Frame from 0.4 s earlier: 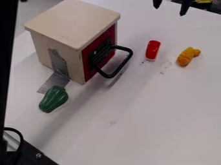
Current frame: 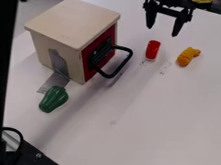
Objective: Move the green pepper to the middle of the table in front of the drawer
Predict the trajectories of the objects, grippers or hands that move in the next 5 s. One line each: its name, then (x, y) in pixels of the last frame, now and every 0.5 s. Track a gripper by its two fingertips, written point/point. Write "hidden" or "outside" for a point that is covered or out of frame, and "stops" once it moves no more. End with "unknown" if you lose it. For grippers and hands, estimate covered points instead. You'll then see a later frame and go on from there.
green pepper: (54, 99) (54, 99) (54, 99) (53, 99) (52, 98) (51, 97) (50, 96) (53, 98) (113, 69) (159, 64) (158, 82)
black robot gripper: (150, 28)/(174, 37) (106, 44)/(132, 53) (62, 59)/(90, 69) (43, 72)/(70, 82) (40, 84)/(66, 93) (37, 95)/(61, 104) (37, 97)/(60, 105) (37, 100)/(65, 108) (99, 72)/(126, 80) (144, 65)/(170, 74) (144, 83)/(169, 93)

